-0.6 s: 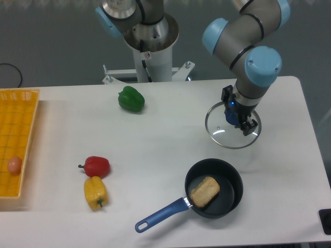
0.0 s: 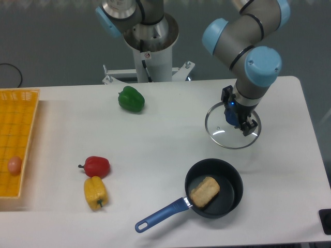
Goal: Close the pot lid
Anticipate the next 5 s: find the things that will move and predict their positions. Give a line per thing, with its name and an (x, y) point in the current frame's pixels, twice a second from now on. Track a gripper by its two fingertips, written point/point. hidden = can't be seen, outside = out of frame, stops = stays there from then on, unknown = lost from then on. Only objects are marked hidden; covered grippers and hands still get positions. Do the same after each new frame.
glass lid with blue knob: (233, 125) (229, 131) (225, 137) (221, 146) (218, 156) (218, 164) (217, 172) (216, 179) (215, 183) stops
gripper: (237, 129)/(227, 114) (236, 131)/(226, 116) (230, 138)/(219, 123) (226, 148)/(214, 133) (222, 160)/(210, 145) (224, 168)/(212, 152) (225, 173)/(213, 158) (222, 185)/(210, 171) (220, 186)/(208, 172) stops

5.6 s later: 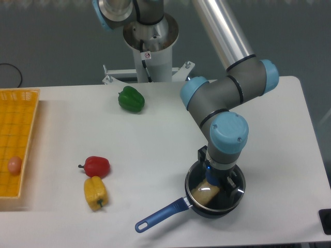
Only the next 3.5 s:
gripper: (220, 187)/(209, 173) (220, 187)/(208, 173) (220, 188)/(208, 173) (220, 188)/(207, 173) (220, 188)/(207, 172) (221, 189)/(206, 171) (221, 184)/(202, 161) (219, 155)/(201, 133)

